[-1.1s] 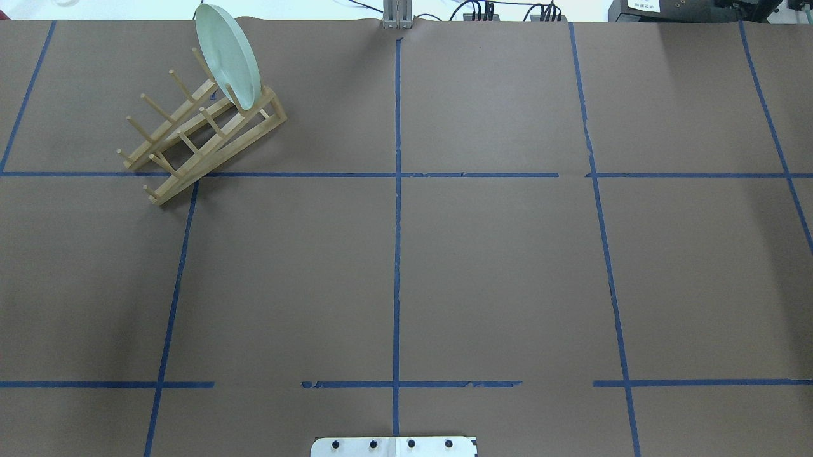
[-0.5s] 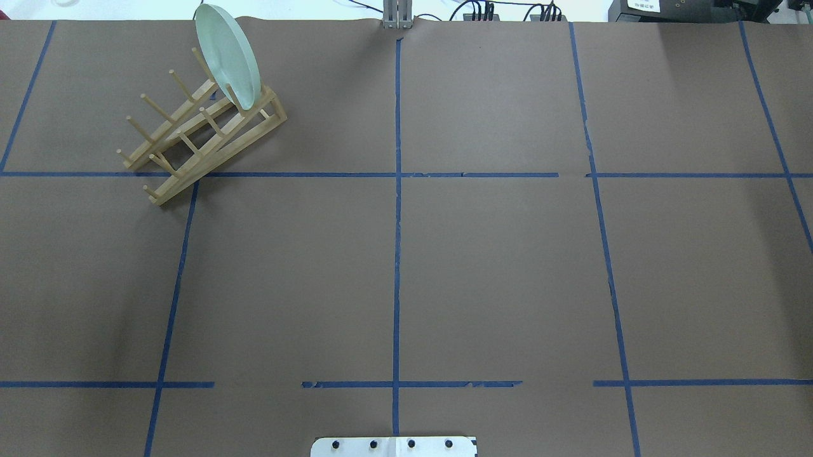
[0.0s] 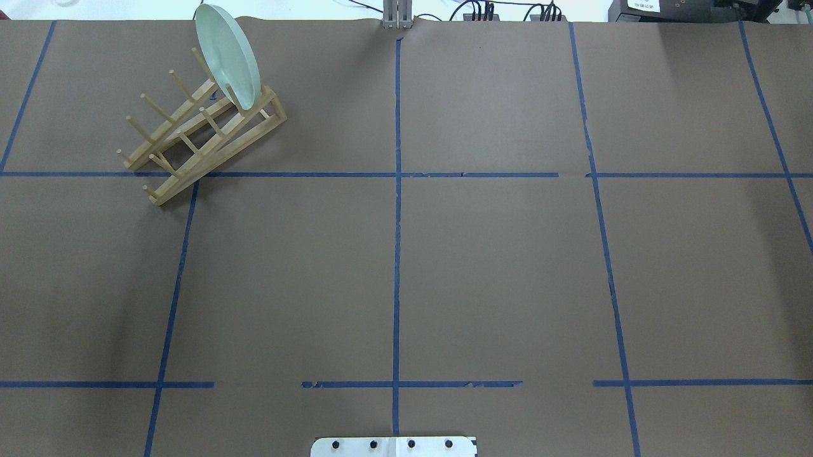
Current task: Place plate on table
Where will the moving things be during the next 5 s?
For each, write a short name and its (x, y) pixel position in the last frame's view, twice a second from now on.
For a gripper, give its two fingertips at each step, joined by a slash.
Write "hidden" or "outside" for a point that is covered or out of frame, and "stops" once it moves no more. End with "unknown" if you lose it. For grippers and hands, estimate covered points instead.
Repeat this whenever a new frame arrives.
pale green plate: (227, 56) (227, 56) (227, 56) (227, 56) (227, 56) (227, 56) (228, 55) (227, 47) (233, 26) (265, 81) (279, 168)
black robot gripper: outside outside outside outside (209, 44)/(207, 0) (216, 38)/(224, 1) (221, 25)/(225, 3) (218, 9)/(225, 3) outside (296, 71)/(304, 66) (300, 127)/(307, 122)

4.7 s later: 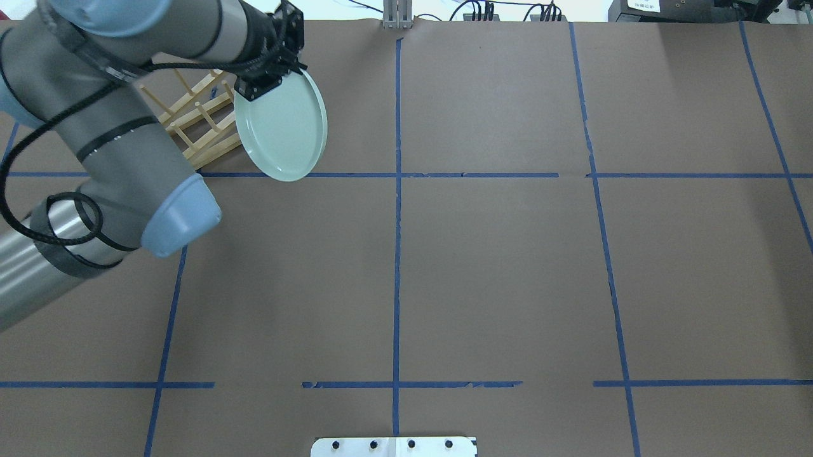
pale green plate: (281, 122) (278, 189) (281, 253) (287, 281) stops
black robot gripper: (296, 71)/(304, 66) (302, 153)/(309, 147) (314, 225)/(320, 220) (316, 205)/(322, 196) (215, 114)/(189, 106) (75, 49)/(3, 55) outside outside outside outside outside

